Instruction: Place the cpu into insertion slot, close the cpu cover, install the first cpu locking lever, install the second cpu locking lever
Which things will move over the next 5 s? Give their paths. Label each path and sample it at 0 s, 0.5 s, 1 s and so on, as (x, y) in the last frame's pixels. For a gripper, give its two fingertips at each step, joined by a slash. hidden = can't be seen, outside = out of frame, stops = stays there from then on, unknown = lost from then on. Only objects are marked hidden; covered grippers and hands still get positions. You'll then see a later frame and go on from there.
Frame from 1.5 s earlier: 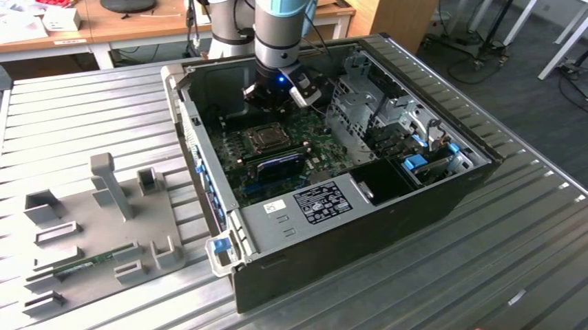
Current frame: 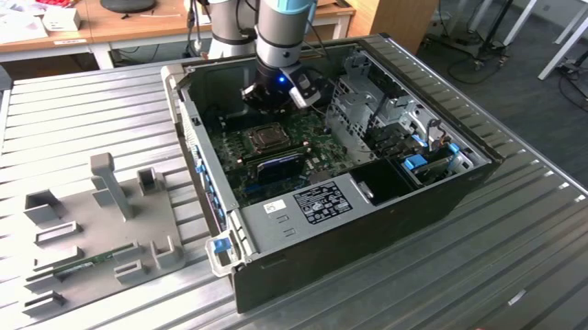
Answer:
black robot gripper: (268, 117)/(272, 117) (269, 122)/(272, 122) (269, 126)/(273, 126) (270, 126)/(273, 126) (270, 125)/(274, 125) (270, 124)/(274, 124) (267, 126)/(271, 126) stops

